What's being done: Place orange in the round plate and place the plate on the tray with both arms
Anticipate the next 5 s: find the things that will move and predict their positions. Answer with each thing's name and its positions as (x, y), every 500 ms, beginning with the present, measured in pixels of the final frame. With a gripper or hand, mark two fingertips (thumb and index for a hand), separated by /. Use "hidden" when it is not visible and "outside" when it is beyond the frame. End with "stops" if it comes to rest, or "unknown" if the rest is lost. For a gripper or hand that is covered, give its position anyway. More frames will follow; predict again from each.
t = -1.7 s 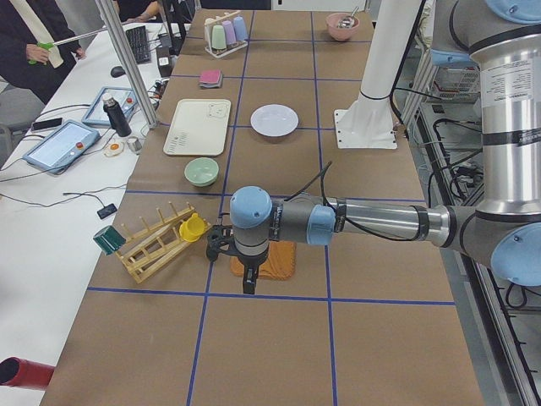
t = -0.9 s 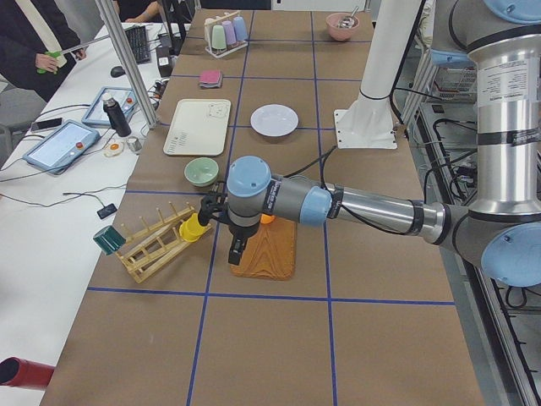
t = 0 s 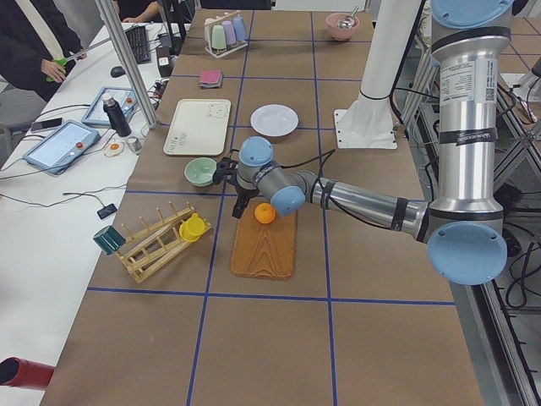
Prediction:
orange: (265, 213) (265, 213) (265, 213) (266, 197) (267, 172) (268, 130) (271, 120) stops
robot's left gripper: (239, 215)/(250, 194) (255, 214)/(263, 195) (258, 222)/(267, 204) (260, 221)/(268, 205) (260, 181)/(267, 166) (267, 133)/(270, 121) (269, 126)/(271, 115) (272, 128)/(274, 116) (260, 126)/(264, 113) (218, 155)/(230, 141) (191, 219)/(207, 199)
robot's right gripper: (274, 7)/(274, 1) (274, 8)/(274, 1) (273, 8)/(274, 1) (273, 8)/(274, 1) (272, 8)/(272, 1) (268, 11)/(268, 5) (262, 22)/(265, 19) (259, 30)/(264, 29) (260, 38)/(267, 38) (265, 55)/(274, 58) (277, 68)/(287, 74)

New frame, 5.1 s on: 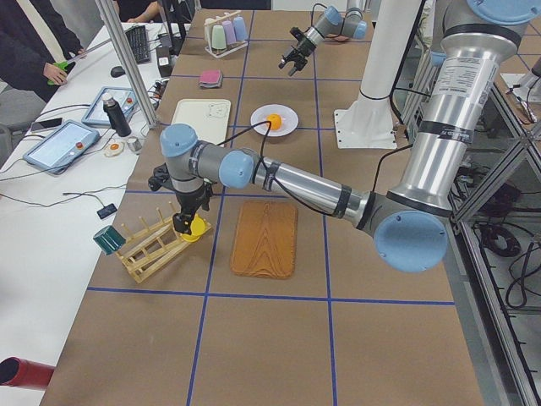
orange: (274, 122) (274, 122) (274, 122) (274, 122) (269, 118) (259, 112) (249, 105) (230, 99) (210, 109) (190, 119) (191, 122)
white round plate: (275, 120) (275, 120) (275, 120) (275, 120) (271, 116) (263, 108) (255, 101) (237, 95) (217, 106) (197, 117) (197, 121)
robot's left gripper: (189, 233)/(205, 211) (199, 280)/(211, 251) (212, 287)/(220, 257) (217, 290)/(225, 260) (222, 293)/(229, 262) (224, 294)/(231, 263) (230, 286)/(234, 255) (231, 282)/(234, 251) (229, 279)/(232, 249) stops
robot's right gripper: (279, 69)/(288, 76) (281, 84)/(290, 92) (280, 98)/(290, 103) (282, 106)/(291, 110) (283, 114)/(289, 117) (281, 109)/(282, 110) (270, 90)/(270, 91) (250, 82)/(250, 82) (221, 98)/(221, 99) (212, 109)/(212, 110) (213, 112)/(217, 115)

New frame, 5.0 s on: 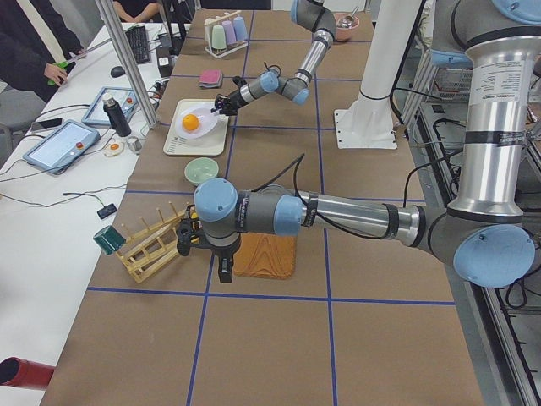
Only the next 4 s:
green-handled reacher tool: (86, 52) (86, 52) (86, 52) (86, 52) (86, 52) (83, 47) (78, 41) stops
hand on the left: (66, 72)/(67, 78) (66, 72)/(67, 78) (66, 72)/(67, 78) (67, 72)/(68, 78) (67, 72)/(68, 78) (63, 65)/(64, 71) (55, 53)/(56, 59) (53, 50)/(54, 55) (52, 49)/(53, 54)
robot's left gripper: (228, 277)/(230, 246) (226, 279)/(230, 248) (227, 279)/(231, 248) (235, 285)/(238, 254) (240, 289)/(243, 258) (242, 294)/(245, 264) (243, 294)/(245, 264) (244, 295)/(247, 265) (249, 296)/(251, 265)
robot's right gripper: (213, 113)/(215, 114) (227, 101)/(238, 101) (234, 68)/(242, 60) (240, 28)/(242, 19) (266, 4)/outside (286, 4)/outside stops

